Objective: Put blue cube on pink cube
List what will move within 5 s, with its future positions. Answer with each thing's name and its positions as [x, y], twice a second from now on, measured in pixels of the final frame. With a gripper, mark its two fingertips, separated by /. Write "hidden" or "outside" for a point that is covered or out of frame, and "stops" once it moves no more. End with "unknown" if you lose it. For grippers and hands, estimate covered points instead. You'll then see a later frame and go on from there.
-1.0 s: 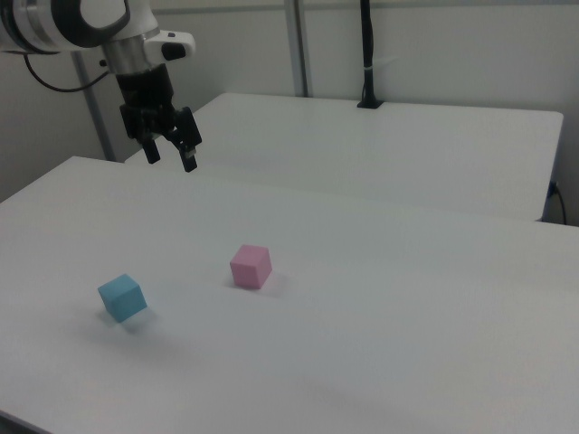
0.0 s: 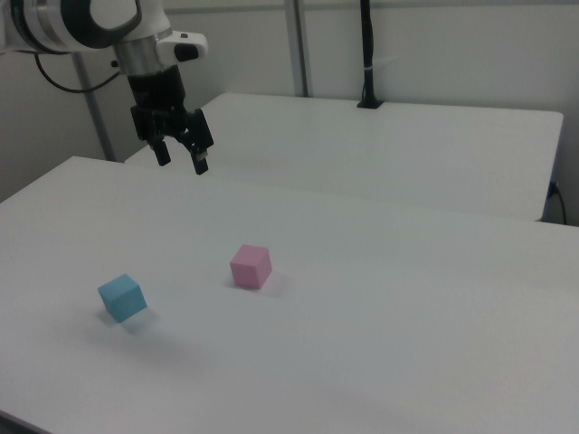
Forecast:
blue cube: [122, 297] [122, 297] [122, 297] [122, 297] [122, 297] [122, 297] [122, 297] [122, 297] [123, 297] [128, 288] [148, 244]
gripper: [202, 173]/[168, 165] [201, 172]/[167, 165] [191, 171]/[156, 165] [129, 182]/[97, 176] [117, 195]/[92, 186] [136, 241]/[112, 229] [135, 275]/[110, 262] [137, 295]/[112, 282] [134, 303]/[117, 294] [135, 301]/[120, 293] [154, 240]/[135, 233]

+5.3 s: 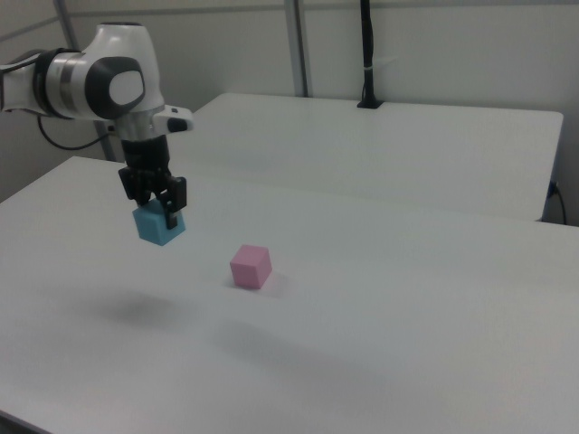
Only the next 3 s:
blue cube: [159, 222] [207, 211] [228, 225] [248, 240] stops
gripper: [173, 228]/[152, 222] [221, 217]/[200, 212] [245, 233]/[224, 229] [264, 247]/[243, 242] [273, 253]/[240, 245] [260, 207]/[225, 200] [216, 188]/[180, 180]

